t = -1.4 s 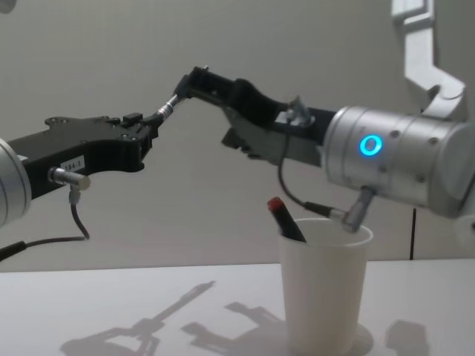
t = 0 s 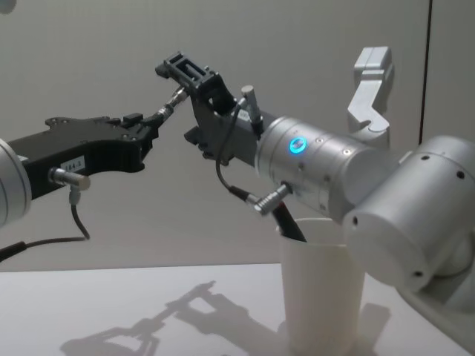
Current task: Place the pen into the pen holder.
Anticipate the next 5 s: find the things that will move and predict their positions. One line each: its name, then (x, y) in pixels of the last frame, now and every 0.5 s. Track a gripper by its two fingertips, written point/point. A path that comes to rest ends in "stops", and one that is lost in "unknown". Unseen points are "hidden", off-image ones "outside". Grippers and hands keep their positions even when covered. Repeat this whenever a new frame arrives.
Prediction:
black and silver pen: (171, 104) (171, 104) (171, 104) (171, 104) (171, 104) (171, 104) (172, 104) (184, 83) (217, 55) (258, 59) (298, 63)
left gripper: (139, 121)/(155, 126) (139, 121)/(155, 126) (139, 121)/(155, 126) (139, 121)/(155, 126) (139, 121)/(155, 126) (139, 121)/(155, 126) (133, 120)/(162, 128) (118, 118)/(176, 131) (95, 112)/(168, 129) (59, 100)/(133, 119) (22, 88)/(98, 109)
right gripper: (161, 71)/(189, 136) (159, 64)/(186, 129) (155, 57)/(183, 123) (153, 61)/(177, 118) (157, 75)/(170, 105) (162, 85)/(168, 98) (162, 84)/(169, 98) (177, 60)/(184, 74) (212, 27)/(220, 38) (248, 30)/(256, 37) (283, 33)/(291, 36)

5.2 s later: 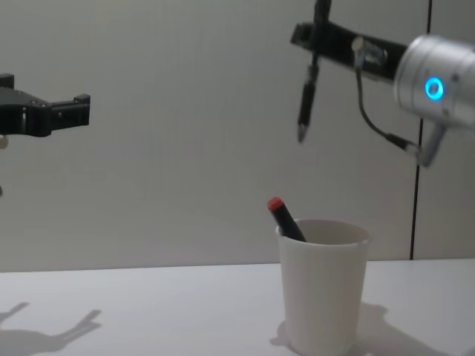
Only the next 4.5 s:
black and silver pen: (314, 65) (329, 100) (345, 136) (353, 183) (338, 258) hidden hidden hidden hidden hidden
white cup: (324, 286) (331, 286) (339, 285) (345, 285) stops
black marker with red end: (309, 261) (315, 261) (322, 260) (327, 259) stops
left gripper: (7, 83)/(85, 105) (5, 82)/(81, 104) (2, 81)/(78, 102) (0, 80)/(76, 102) (0, 80)/(76, 102) (1, 81)/(77, 102) (7, 84)/(84, 107) (46, 104)/(122, 126) (134, 143)/(205, 166) (164, 156)/(235, 179)
right gripper: (297, 35)/(306, 36) (309, 73)/(320, 72) (321, 111)/(335, 109) (326, 137)/(347, 132) (305, 118)/(350, 102) (316, 108)/(375, 86) (413, 81)/(437, 62) outside (448, 133)/(474, 118) (415, 190)/(474, 175)

